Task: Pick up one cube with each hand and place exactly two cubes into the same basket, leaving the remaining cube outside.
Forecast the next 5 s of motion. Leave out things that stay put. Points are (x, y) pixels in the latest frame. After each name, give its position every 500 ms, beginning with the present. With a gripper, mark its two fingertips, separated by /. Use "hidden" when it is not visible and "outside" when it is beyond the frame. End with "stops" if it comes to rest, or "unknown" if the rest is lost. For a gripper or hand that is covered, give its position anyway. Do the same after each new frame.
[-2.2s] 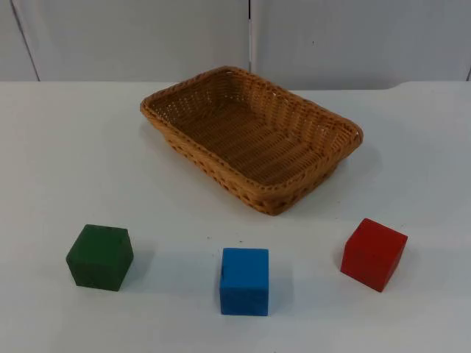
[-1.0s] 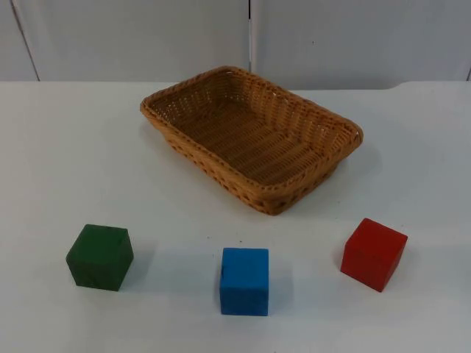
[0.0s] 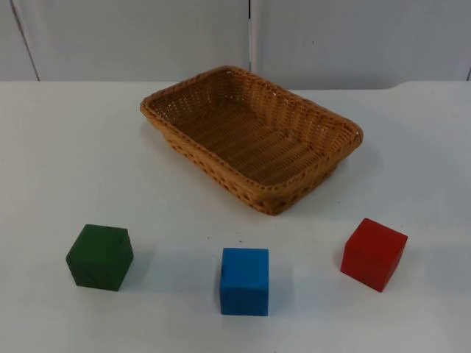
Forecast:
green cube: (100, 257) (100, 257) (100, 257) (100, 257) (100, 257) (100, 257) (100, 257) (100, 257) (100, 257) (100, 258) (91, 230)
blue cube: (244, 282) (244, 282) (244, 282) (244, 282) (244, 282) (244, 282) (244, 282) (244, 282) (244, 282) (242, 283) (242, 245)
robot's left gripper: outside outside outside outside/(13, 118) outside/(56, 129) (46, 192)/(115, 194) (61, 228)/(125, 232) (71, 238)/(133, 243) (78, 254)/(139, 259) (80, 257)/(139, 261) (93, 261)/(126, 264)
robot's right gripper: outside outside outside (418, 111)/outside (278, 186)/(318, 128) (258, 227)/(285, 164) (237, 271)/(259, 206) (233, 303)/(253, 239) (232, 318)/(252, 255) (241, 318)/(253, 281) (234, 282)/(246, 247)

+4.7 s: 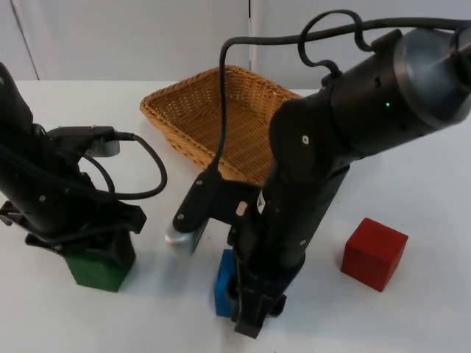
green cube: (99, 258) (85, 212) (70, 165) (55, 118) (76, 101) (97, 84) (141, 74) (174, 74) (191, 99) (194, 115) (194, 117)
blue cube: (241, 285) (243, 219) (245, 153) (247, 88) (289, 67) (332, 46) (326, 91) (288, 119) (272, 114) (267, 101) (269, 132)
robot's left gripper: (91, 259)/(127, 262) (92, 231)/(125, 233) (51, 122)/(90, 126) (48, 122)/(86, 125) (49, 106)/(88, 109) (94, 87)/(129, 86) (138, 75)/(169, 72) (171, 74)/(197, 72) (187, 97)/(211, 95) (191, 115)/(214, 112) (191, 115)/(215, 112)
robot's right gripper: (242, 317)/(253, 282) (236, 230)/(247, 194) (246, 130)/(263, 92) (243, 125)/(266, 91) (244, 123)/(269, 91) (327, 75)/(356, 56) (315, 120)/(341, 102) (277, 137)/(301, 122) (260, 133)/(283, 119) (255, 124)/(279, 110) (257, 151)/(280, 138)

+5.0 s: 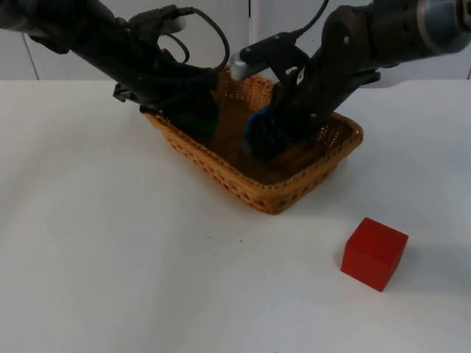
green cube: (194, 117) (202, 123) (211, 130) (216, 134) stops
blue cube: (269, 132) (264, 135) (258, 139) (255, 141) stops
robot's left gripper: (191, 115)/(215, 112) (192, 119)/(224, 114) (184, 46)/(231, 35) outside outside outside outside outside outside outside outside
robot's right gripper: (257, 151)/(280, 138) (252, 153)/(284, 136) (254, 76)/(293, 57) outside outside outside outside outside outside outside outside

